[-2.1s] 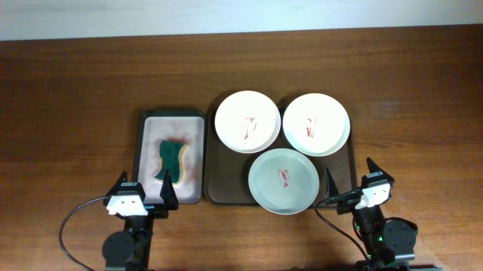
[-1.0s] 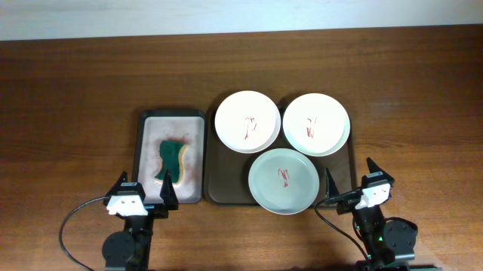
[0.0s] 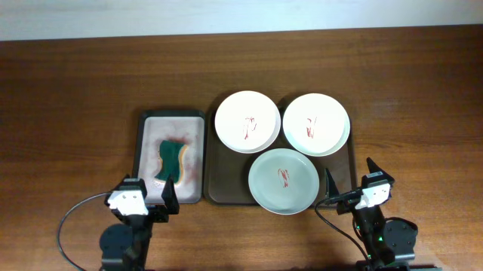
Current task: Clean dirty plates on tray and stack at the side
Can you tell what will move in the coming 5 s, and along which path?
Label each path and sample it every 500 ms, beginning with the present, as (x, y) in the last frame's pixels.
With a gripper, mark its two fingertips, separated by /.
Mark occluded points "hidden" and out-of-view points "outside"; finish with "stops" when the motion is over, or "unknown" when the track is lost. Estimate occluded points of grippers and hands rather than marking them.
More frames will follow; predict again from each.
green and yellow sponge: (171, 162) (171, 162) (171, 162) (172, 161) (174, 159) (176, 158) (176, 158) (177, 157) (177, 156) (158, 123) (162, 134)
robot's left gripper: (130, 177)/(169, 175) (132, 160)/(171, 156) (141, 158)/(178, 155) (159, 164)/(182, 161) (160, 158)/(184, 156) (175, 157)/(175, 157) (174, 157)/(174, 157) (175, 158)/(175, 158) (175, 156)/(175, 156) (148, 122)/(148, 122) (149, 128)/(149, 128)
robot's right gripper: (327, 169)/(366, 159) (327, 175)/(363, 170) (320, 170)/(355, 171) (313, 170)/(346, 171) (313, 170)/(346, 171) (313, 170)/(346, 172) (309, 177)/(335, 179) (314, 184)/(315, 184) stops

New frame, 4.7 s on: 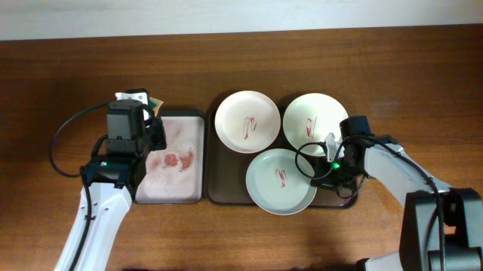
green and yellow sponge: (152, 117) (169, 145) (222, 152) (268, 164) (281, 177) (274, 171) (279, 171) (245, 173) (202, 168) (172, 166) (158, 166)
pale blue plate: (281, 181) (281, 181) (281, 181) (281, 182) (280, 184) (278, 186) (279, 185) (278, 185) (278, 173) (272, 152) (245, 128)
robot's left gripper: (148, 122)/(148, 122) (165, 145)/(165, 145) (190, 151)/(190, 151) (277, 164)/(277, 164) (281, 174)/(281, 174) (258, 162)/(258, 162) (286, 175)/(286, 175) (250, 169)/(250, 169) (178, 155)/(178, 155) (174, 163)/(174, 163) (156, 165)/(156, 165)
robot's right gripper: (312, 184)/(312, 184) (312, 184)/(312, 184) (312, 184)/(312, 184) (312, 184)/(312, 184) (312, 185)/(312, 185) (310, 187)/(311, 187) (311, 187)/(311, 187) (308, 186)/(313, 187) (317, 173)/(317, 173) (309, 146)/(309, 145) (280, 129)/(280, 129)

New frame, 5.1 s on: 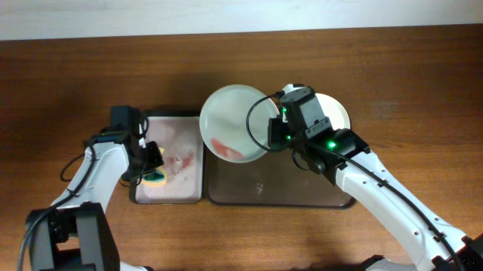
green and yellow sponge: (155, 166) (155, 166) (155, 166) (155, 165) (155, 164) (155, 164) (155, 164) (155, 164) (155, 164) (155, 164) (159, 157)
pale blue plate: (239, 123) (209, 126) (180, 129) (213, 117) (275, 141) (374, 137) (394, 150) stops
pinkish white plate: hidden hidden (248, 122) (248, 122) (248, 122) (248, 122) (248, 122) (251, 134) (256, 149) (259, 158) (253, 161)
robot's right gripper: (275, 123)/(275, 123) (235, 109)/(235, 108) (214, 116)/(214, 116) (219, 112)/(219, 112) (309, 143)/(309, 143) (406, 151)/(406, 151) (420, 157)/(427, 165) (292, 128)/(306, 129) (264, 160)/(273, 162) (284, 165)/(295, 167) (290, 161)/(290, 161)

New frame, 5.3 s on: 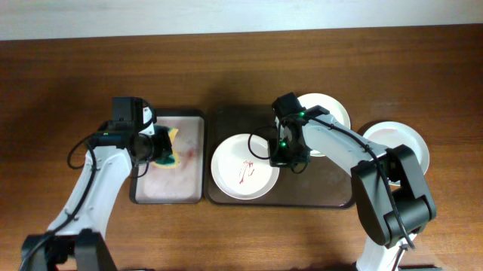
green and yellow sponge: (166, 148) (210, 157) (250, 165) (246, 163) (239, 162) (217, 158) (185, 152) (176, 157) (173, 165) (170, 166) (168, 161)
pinkish white plate: (244, 166) (244, 166) (245, 165) (245, 165) (244, 166) (243, 167) (244, 168) (252, 153) (262, 133) (265, 123) (264, 120)
robot's left gripper: (163, 148)/(163, 148) (227, 150)/(227, 150) (251, 165)/(251, 165) (239, 165)/(239, 165) (236, 153)/(236, 153) (220, 156)/(220, 156) (179, 146)/(179, 146) (162, 164)/(181, 160) (167, 174)/(171, 173) (148, 161)/(172, 155) (155, 149)/(164, 147)
robot's right gripper: (277, 164)/(277, 164) (276, 164)/(277, 164) (277, 165)/(277, 165) (275, 166)/(275, 166) (275, 168)/(275, 168) (276, 168)/(276, 168) (274, 165)/(274, 165) (315, 131)/(315, 131) (302, 123)/(302, 123) (305, 119)/(305, 119) (302, 119)/(303, 118)

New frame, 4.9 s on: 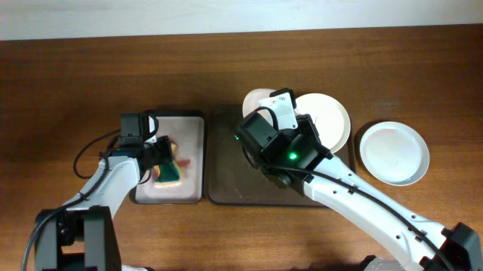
green and yellow sponge: (168, 163) (171, 151) (174, 149) (173, 154) stops
pinkish white plate: (264, 120) (264, 120) (264, 120) (265, 120) (304, 122) (353, 123) (393, 129) (394, 153) stops
greenish white plate: (316, 125) (316, 125) (316, 125) (316, 125) (316, 125) (316, 125) (316, 125) (316, 125) (316, 125) (301, 137) (287, 148)
robot's left gripper: (150, 151)/(168, 147) (158, 133)/(165, 132) (157, 152)/(179, 149) (173, 161)/(173, 161) (156, 156)/(181, 154) (158, 150)/(179, 148) (160, 154)/(178, 152) stops
robot's right gripper: (302, 118)/(303, 118) (302, 119)/(302, 119) (302, 119)/(302, 119) (302, 119)/(302, 119) (302, 117)/(302, 117) (333, 118)/(333, 118) (437, 155)/(437, 155) (422, 154)/(428, 162) (345, 129)/(359, 134) (341, 134)/(344, 135) (309, 158)/(313, 159)

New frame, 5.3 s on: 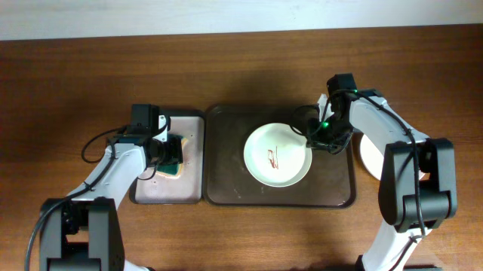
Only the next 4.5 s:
green and yellow sponge: (171, 156) (172, 156) (172, 157) (169, 135) (153, 111) (150, 110) (177, 139) (218, 139) (251, 155) (255, 154)
greenish white plate: (278, 155) (280, 154) (276, 155) (276, 155) (276, 155) (276, 155) (274, 154) (271, 158) (267, 161) (263, 161)
robot's left gripper: (159, 154)/(179, 152) (163, 154)/(176, 153) (171, 155)/(171, 155) (167, 133)/(167, 133) (155, 122)/(155, 122) (152, 122)/(152, 122) (172, 135)/(172, 135) (215, 138)/(215, 138) (267, 157)/(267, 157) (248, 155)/(248, 155)
robot's right gripper: (307, 146)/(313, 147) (305, 155)/(307, 155) (304, 155)/(307, 155) (305, 155)/(307, 155) (305, 155)/(307, 156) (305, 155)/(307, 156) (304, 158)/(304, 158) (301, 163)/(301, 163) (296, 164)/(296, 164) (295, 165)/(295, 165)

